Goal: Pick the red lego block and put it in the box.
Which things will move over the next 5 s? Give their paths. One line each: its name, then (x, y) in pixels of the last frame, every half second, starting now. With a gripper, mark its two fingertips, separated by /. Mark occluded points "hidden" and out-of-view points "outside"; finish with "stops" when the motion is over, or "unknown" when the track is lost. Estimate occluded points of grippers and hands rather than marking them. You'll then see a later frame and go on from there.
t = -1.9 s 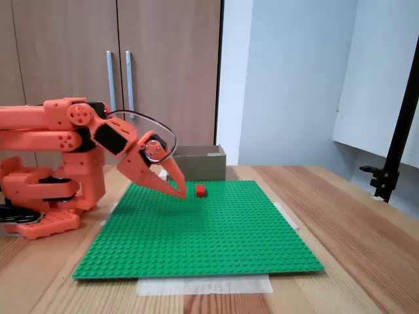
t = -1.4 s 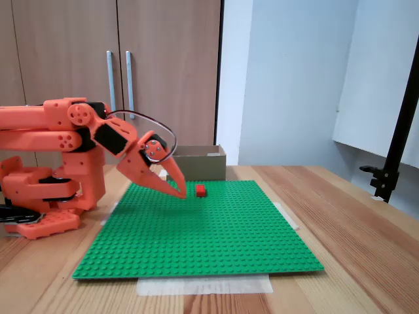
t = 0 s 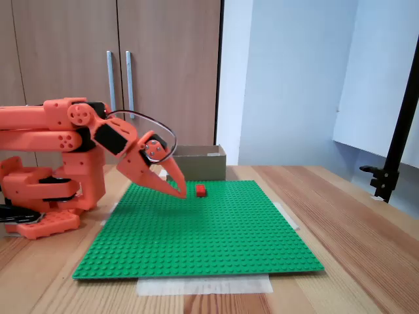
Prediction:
gripper: (174, 218)/(174, 218) (174, 218)/(174, 218) (174, 218)/(174, 218) (174, 218)/(174, 218) (172, 220)/(172, 220) (174, 207)/(174, 207) (186, 182)/(186, 182) (198, 164)/(199, 164) (200, 163)/(200, 163) (205, 163)/(206, 163) (203, 167)/(220, 167)

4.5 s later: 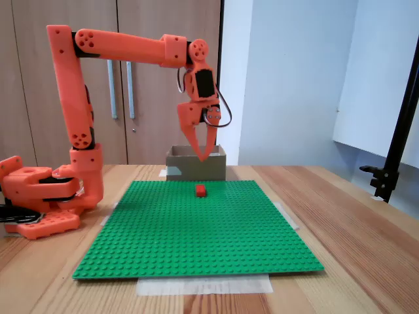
gripper: (205, 163)/(206, 163) (203, 167)/(220, 167) (190, 180)/(212, 181) (190, 186)/(212, 186) (191, 190)/(213, 190) (191, 193)/(213, 192) (193, 195)/(213, 193) (193, 196)/(212, 194) (194, 196)/(208, 195) (196, 196)/(204, 195) (199, 191)/(206, 190)

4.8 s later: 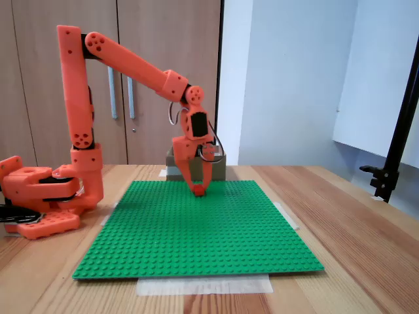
red lego block: (198, 190) (204, 177) (207, 154) (205, 135) (197, 128) (195, 130) (194, 137) (194, 141) (195, 141) hidden hidden
gripper: (196, 195)/(203, 194) (201, 184)/(208, 182) (207, 159)/(213, 157) (205, 136)/(211, 134) (194, 132)/(200, 129) (190, 137)/(195, 135) (192, 141)/(197, 139) (192, 145)/(197, 143) (193, 145)/(199, 143) (193, 145)/(200, 143) (193, 142)/(200, 139)

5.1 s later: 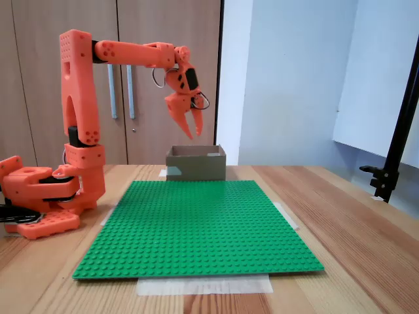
gripper: (194, 140)/(200, 137) (200, 134)/(200, 134) (207, 129)/(207, 129) (205, 141)/(205, 141) (199, 175)/(199, 174) (188, 193)/(188, 193) (178, 206)/(178, 205) (175, 208)/(175, 208) (173, 216)/(174, 216) stops

